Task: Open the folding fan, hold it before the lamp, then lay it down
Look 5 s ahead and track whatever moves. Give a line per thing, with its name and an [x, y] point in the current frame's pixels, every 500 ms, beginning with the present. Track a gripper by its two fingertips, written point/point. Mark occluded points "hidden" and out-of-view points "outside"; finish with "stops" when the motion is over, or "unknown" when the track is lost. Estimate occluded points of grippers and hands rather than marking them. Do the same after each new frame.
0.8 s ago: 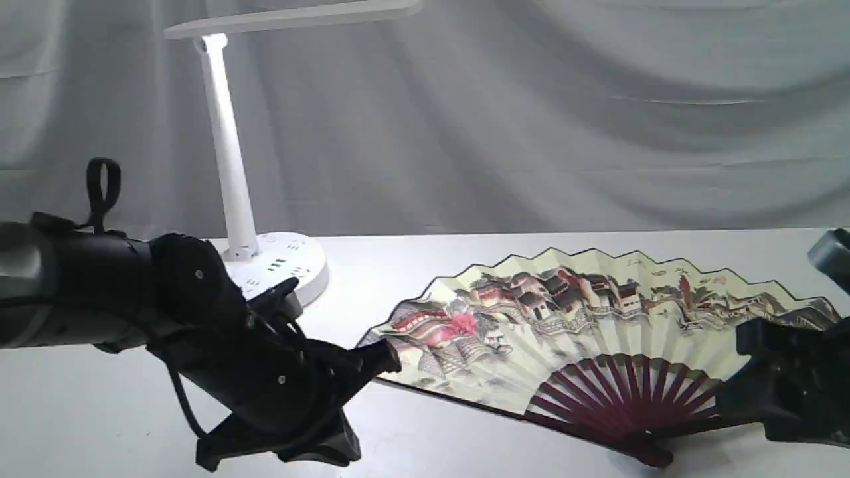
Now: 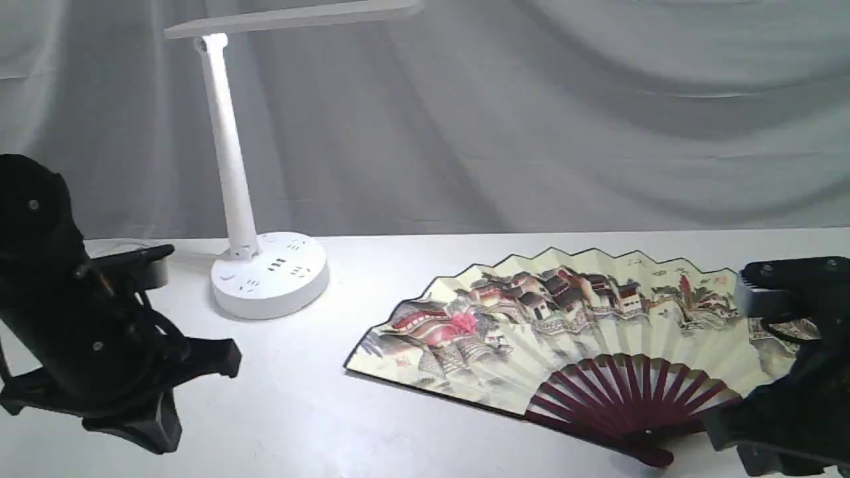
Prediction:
robot's left gripper: [175, 440]/[175, 440] [171, 415]/[171, 415] [126, 413]/[126, 413] [65, 410]/[65, 410] [59, 404]/[59, 404] outside outside outside outside outside outside
robot's right gripper: [749, 463]/[797, 459] [746, 459]/[791, 455] [774, 458]/[774, 458] [829, 383]/[829, 383] outside outside outside outside outside outside outside

